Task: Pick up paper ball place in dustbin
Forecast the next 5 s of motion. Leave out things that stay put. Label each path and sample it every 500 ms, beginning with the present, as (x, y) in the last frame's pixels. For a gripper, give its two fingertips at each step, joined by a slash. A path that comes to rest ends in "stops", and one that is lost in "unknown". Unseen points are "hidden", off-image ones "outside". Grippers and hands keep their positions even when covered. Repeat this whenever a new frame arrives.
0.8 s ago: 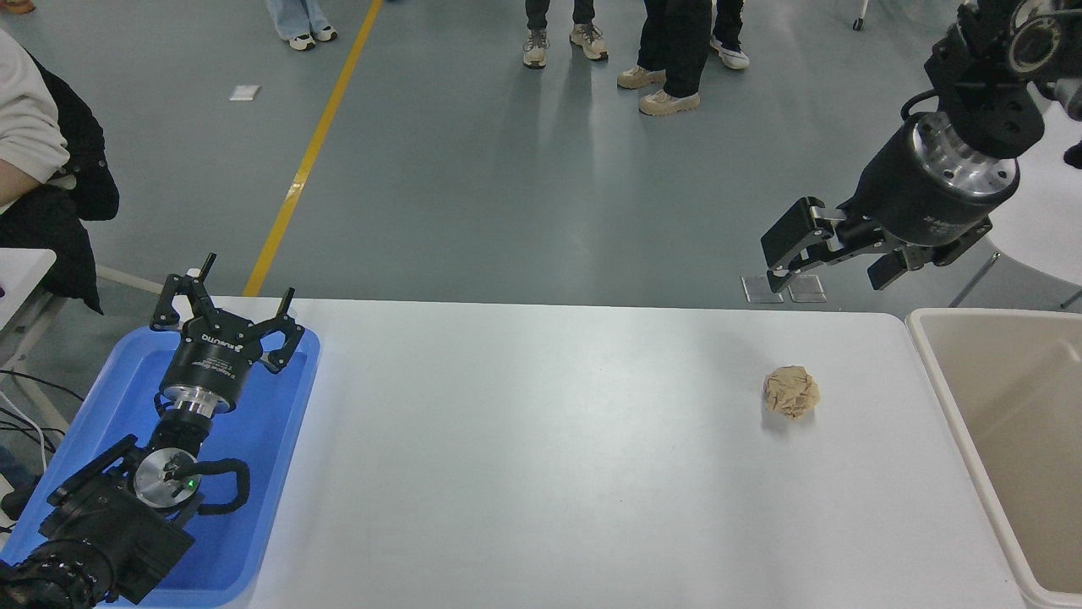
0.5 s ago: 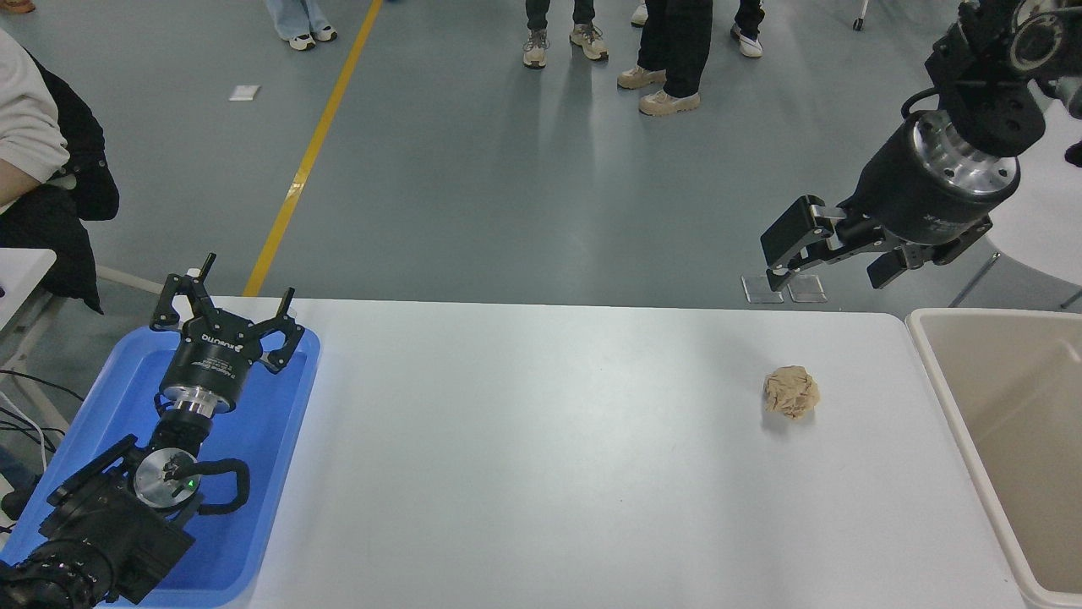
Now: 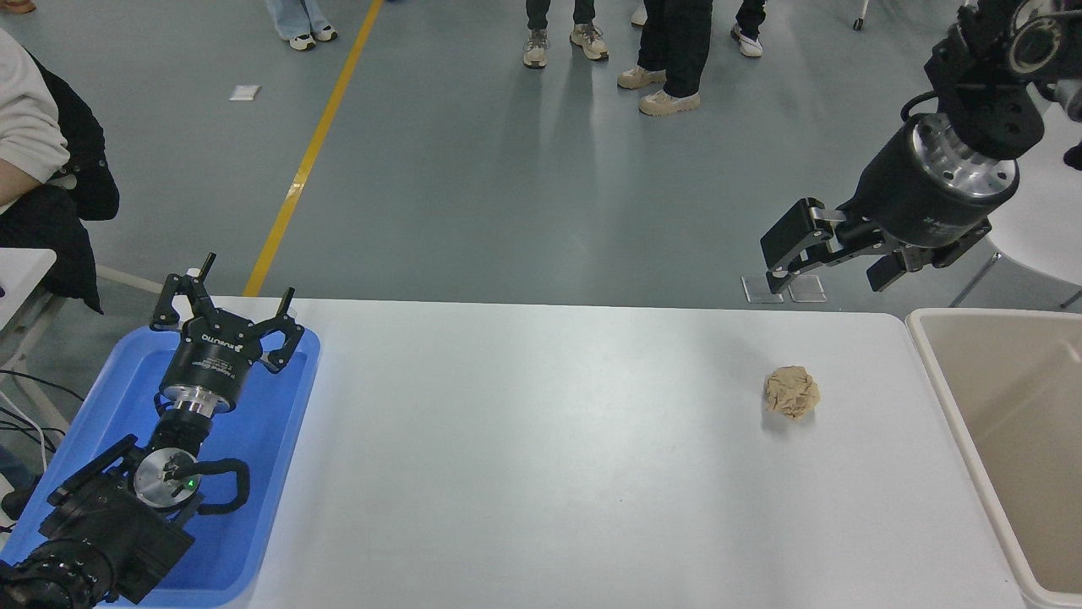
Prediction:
robot's right gripper: (779, 284)/(872, 282) (779, 287)/(872, 286) (783, 288)/(875, 289) (787, 284)/(878, 286) (814, 236)/(899, 247) (802, 253)/(876, 271) (769, 310)/(835, 323) (764, 350)/(829, 355) (774, 367)/(837, 372) (775, 370)/(825, 371) (789, 380)/(789, 380)

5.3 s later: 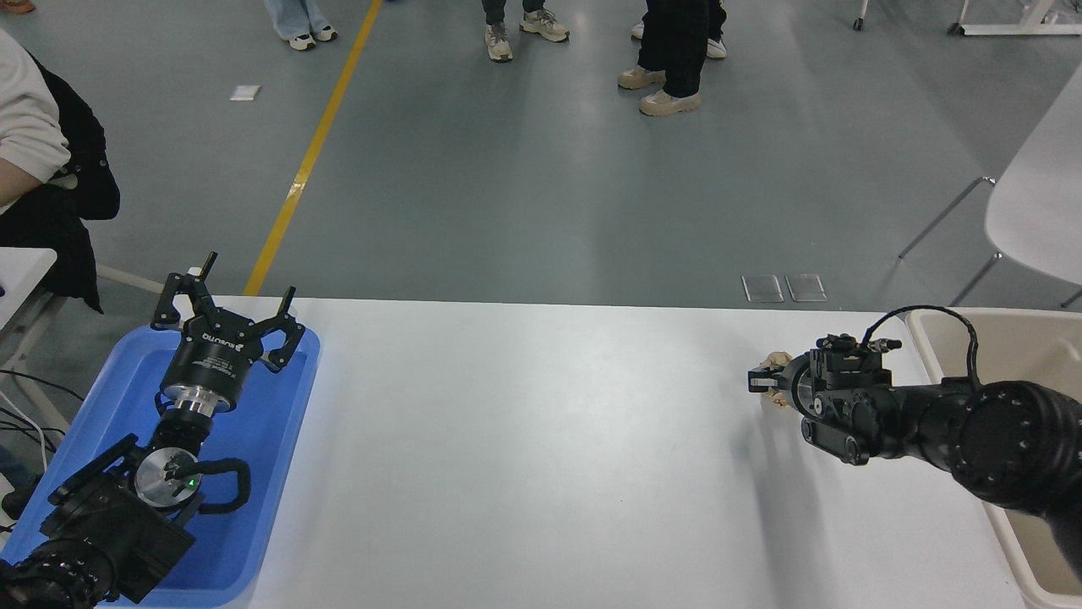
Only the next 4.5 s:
crumpled brown paper ball: (784, 379) (871, 302) (940, 228) (979, 184) hidden hidden hidden hidden hidden hidden
robot's right gripper: (789, 368)/(789, 368) (872, 296)/(872, 296) (952, 189)/(952, 189) (994, 162)/(994, 162) outside outside outside outside (1067, 343)/outside (1004, 222)/(1006, 289)

